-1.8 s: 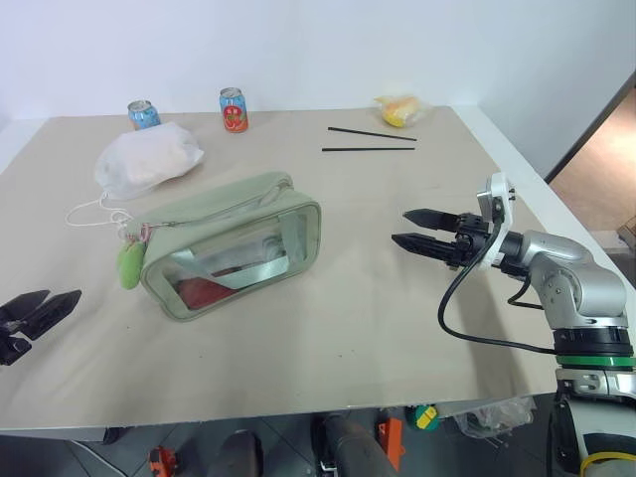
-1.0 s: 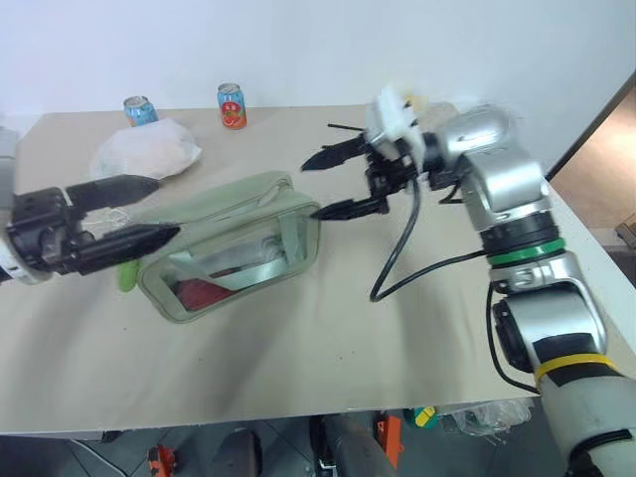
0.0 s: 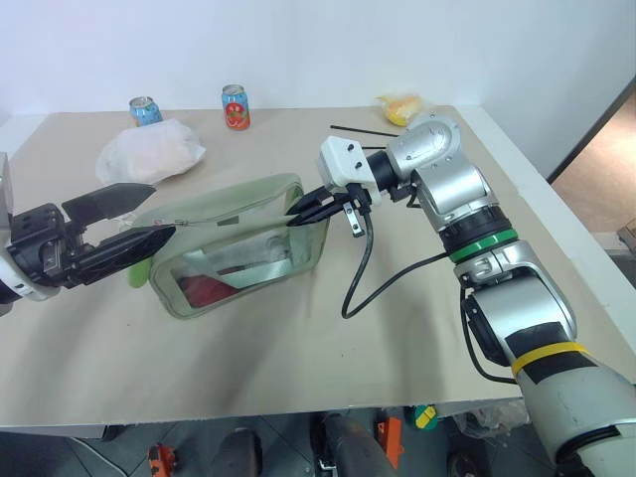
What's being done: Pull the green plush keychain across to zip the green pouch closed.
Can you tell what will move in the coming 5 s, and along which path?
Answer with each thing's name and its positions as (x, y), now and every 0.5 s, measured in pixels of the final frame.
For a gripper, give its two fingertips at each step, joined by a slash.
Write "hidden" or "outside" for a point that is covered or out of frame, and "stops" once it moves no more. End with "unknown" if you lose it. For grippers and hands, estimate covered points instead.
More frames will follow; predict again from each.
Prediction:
green zip pouch: (235, 243) (292, 219) (257, 281) (277, 246) (295, 216) (292, 221) (290, 228) stops
green plush keychain: (140, 262) (201, 209) (141, 259) (213, 203) (267, 162) (256, 173) (253, 180) (252, 182) stops
left gripper: (156, 189)/(176, 229) (102, 189)/(122, 210) (108, 207)/(128, 222) (108, 203)/(127, 216) (108, 197)/(125, 209) (108, 193)/(124, 205) (111, 193)/(127, 205) (121, 196)/(139, 208) (133, 201)/(152, 212) (143, 206)/(163, 216) (151, 195)/(162, 199)
right gripper: (286, 213)/(287, 225) (334, 198)/(332, 210) (312, 234)/(310, 246) (322, 208)/(319, 220) (331, 187)/(328, 199) (331, 193)/(327, 206) (330, 206)/(329, 237) (340, 209)/(337, 242) (353, 209)/(346, 240) (363, 213)/(354, 236) (363, 224)/(356, 236)

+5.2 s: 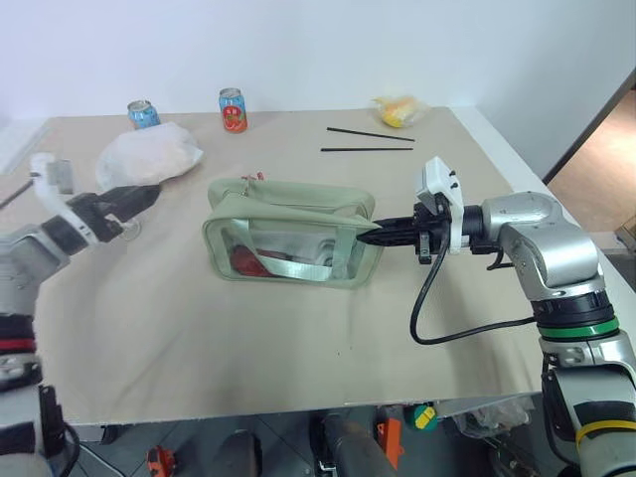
green zip pouch: (293, 233) (294, 234) (292, 247) (293, 252) (292, 252) (287, 246) (283, 248) (281, 248) (280, 258) (279, 267) (279, 265)
green plush keychain: (254, 186) (253, 187) (237, 214) (237, 227) (240, 230) (243, 188) (251, 174) (249, 174) (238, 201) (224, 229) (221, 229)
left gripper: (156, 186)/(162, 187) (202, 185)/(214, 189) (196, 211)/(209, 232) (221, 216)/(225, 244) (235, 226)/(236, 241) (236, 193)/(237, 201) (242, 181)/(244, 188) (239, 181)/(241, 189) (219, 205)/(224, 226) (192, 222)/(201, 253) (184, 195)/(201, 219)

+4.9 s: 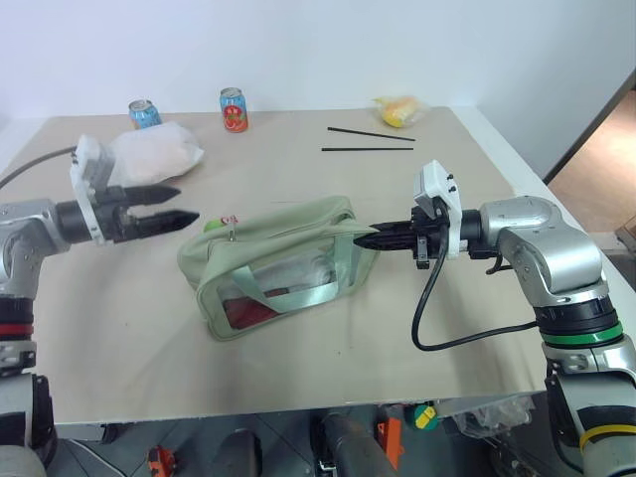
green plush keychain: (220, 230) (225, 229) (227, 231) (228, 233) (226, 222) (234, 191) (249, 189) (266, 195) (261, 215) (256, 221) (255, 219)
left gripper: (182, 191)/(200, 215) (192, 212)/(205, 235) (219, 209)/(226, 231) (220, 217)/(223, 238) (220, 215)/(222, 228) (220, 185)/(223, 193) (233, 182)/(236, 190) (249, 185)/(252, 195) (243, 207)/(248, 222) (229, 187)/(235, 207) (193, 181)/(198, 201)

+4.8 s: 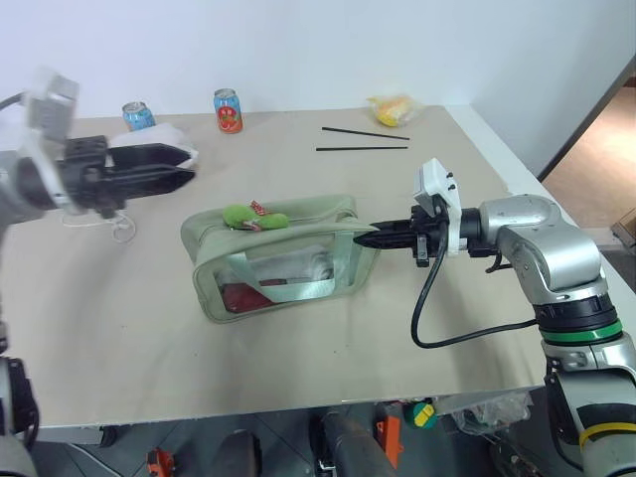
green zip pouch: (279, 256) (279, 256) (279, 256) (280, 256) (284, 257) (293, 257) (296, 259) (300, 260) (302, 260) stops
green plush keychain: (255, 219) (255, 219) (255, 219) (257, 218) (263, 216) (271, 220) (273, 219) (275, 218) (296, 217) (347, 225) (397, 232)
left gripper: (191, 155)/(196, 175) (195, 220)/(201, 241) (200, 271)/(207, 292) (207, 267)/(215, 283) (216, 271)/(220, 276) (224, 274)/(228, 280) (227, 274)/(231, 280) (230, 273)/(234, 279) (233, 274)/(237, 280) (235, 276)/(239, 282) (238, 278)/(241, 283)
right gripper: (360, 229)/(353, 240) (359, 227)/(352, 238) (359, 227)/(352, 237) (359, 226)/(352, 237) (364, 221)/(358, 237) (386, 181)/(379, 223) (335, 186)/(330, 224) (285, 191)/(282, 226) (286, 200)/(283, 222) (335, 210)/(331, 227) (384, 220)/(380, 231)

